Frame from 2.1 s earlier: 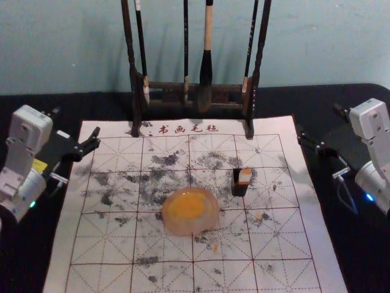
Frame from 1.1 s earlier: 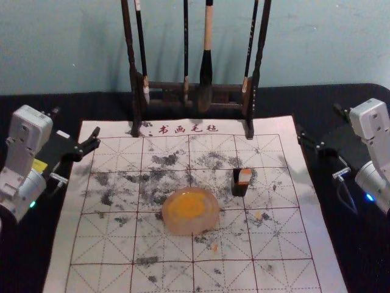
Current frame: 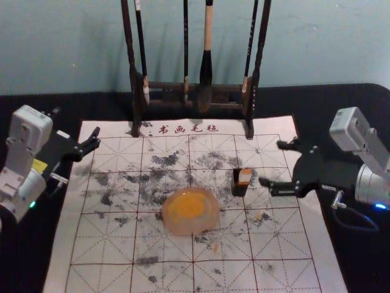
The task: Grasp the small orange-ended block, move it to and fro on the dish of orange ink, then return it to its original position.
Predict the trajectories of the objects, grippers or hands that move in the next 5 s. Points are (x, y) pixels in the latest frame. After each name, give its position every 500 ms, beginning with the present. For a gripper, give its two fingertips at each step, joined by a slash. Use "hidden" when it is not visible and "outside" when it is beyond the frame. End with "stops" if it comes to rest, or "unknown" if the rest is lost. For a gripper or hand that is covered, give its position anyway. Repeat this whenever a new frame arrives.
small orange ink block: (243, 180) (243, 180) (243, 180) (243, 180) (243, 180) (243, 180) (243, 178) (243, 173) (243, 164) (224, 154) (200, 175)
robot's right gripper: (260, 179)/(277, 143) (249, 194)/(256, 155) (239, 189)/(244, 150) (236, 187)/(240, 149) (237, 187)/(241, 150) (236, 182)/(239, 154) (239, 172)/(240, 164) (238, 169)/(239, 163) (239, 157)/(240, 151) (222, 147)/(223, 141) (193, 167)/(194, 161)

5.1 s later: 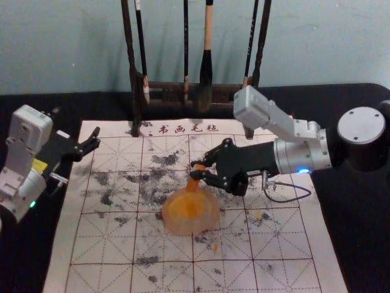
small orange ink block: (195, 179) (191, 185) (190, 187) (193, 188) (199, 190) (203, 194) (201, 203) (192, 206) (184, 204) (180, 198) (185, 192)
robot's right gripper: (191, 171)/(192, 165) (186, 178)/(186, 171) (184, 180)/(185, 174) (188, 181)/(188, 175) (195, 182)/(195, 175) (201, 188)/(201, 182) (197, 198)/(197, 191) (188, 202)/(187, 196) (179, 199)/(179, 193) (175, 193)/(175, 186) (180, 185)/(179, 179)

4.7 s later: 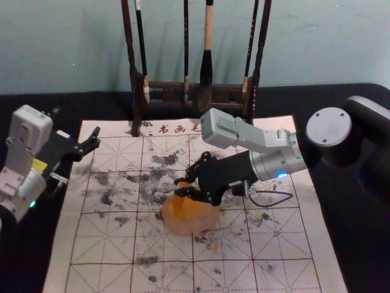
small orange ink block: (180, 196) (188, 190) (196, 190) (202, 195) (200, 203) (192, 205) (184, 202) (179, 198) (182, 193) (188, 190) (193, 190)
robot's right gripper: (176, 190)/(175, 184) (183, 183)/(183, 177) (192, 184)/(192, 177) (200, 188)/(199, 182) (197, 198)/(197, 191) (187, 203)/(186, 196) (177, 199)/(176, 193) (174, 193)/(173, 187) (176, 187)/(176, 181) (183, 183)/(183, 177) (188, 183)/(188, 177)

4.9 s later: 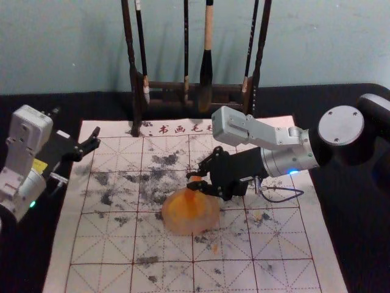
small orange ink block: (192, 190) (196, 189) (199, 195) (201, 201) (193, 208) (184, 207) (179, 200) (180, 195) (187, 193) (192, 191) (194, 187)
robot's right gripper: (188, 183)/(187, 177) (192, 183)/(192, 176) (198, 189)/(198, 182) (198, 196)/(198, 189) (190, 205)/(189, 198) (178, 203)/(178, 196) (174, 196)/(173, 189) (175, 189)/(175, 183) (182, 187)/(182, 180) (187, 185)/(187, 178) (189, 182)/(189, 175)

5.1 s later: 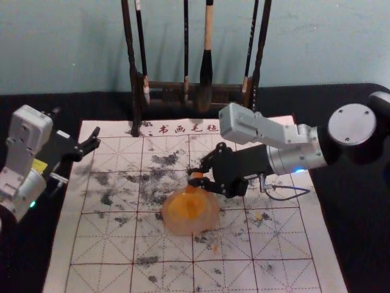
small orange ink block: (194, 186) (214, 178) (233, 170) (249, 164) (247, 165) (245, 167) (243, 170) (242, 175) (242, 176) (242, 179) (242, 181)
robot's right gripper: (189, 180)/(189, 173) (199, 167)/(199, 160) (230, 155)/(231, 148) (248, 161)/(249, 154) (247, 161)/(248, 155) (241, 159)/(242, 153) (240, 163)/(240, 157) (238, 169)/(239, 163) (237, 170)/(238, 164) (236, 174)/(238, 160) (235, 183)/(239, 152)

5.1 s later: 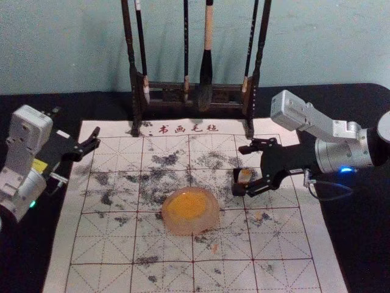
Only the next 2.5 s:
robot's right gripper: (235, 184)/(239, 150) (228, 141)/(244, 107) (260, 119)/(293, 95) (268, 135)/(302, 117) stops

